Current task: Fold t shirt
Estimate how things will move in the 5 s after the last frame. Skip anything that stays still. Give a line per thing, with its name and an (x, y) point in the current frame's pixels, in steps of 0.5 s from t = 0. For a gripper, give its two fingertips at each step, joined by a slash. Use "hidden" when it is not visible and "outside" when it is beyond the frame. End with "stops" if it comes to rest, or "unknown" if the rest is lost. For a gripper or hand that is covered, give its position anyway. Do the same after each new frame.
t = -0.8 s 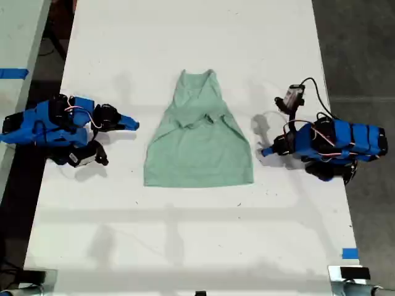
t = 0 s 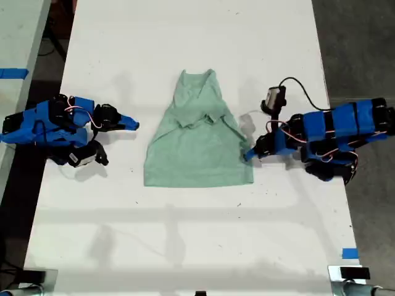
mint green sleeveless shirt: (199, 139) (202, 140) (203, 140) (195, 140) (191, 141) stops
robot's right gripper: (260, 155)/(251, 155) (247, 159)/(242, 159) (251, 151)/(251, 151) (215, 151)/(215, 151) (208, 155)/(198, 158) (243, 152)/(235, 153) (267, 158)/(265, 159) (263, 156)/(263, 156) stops

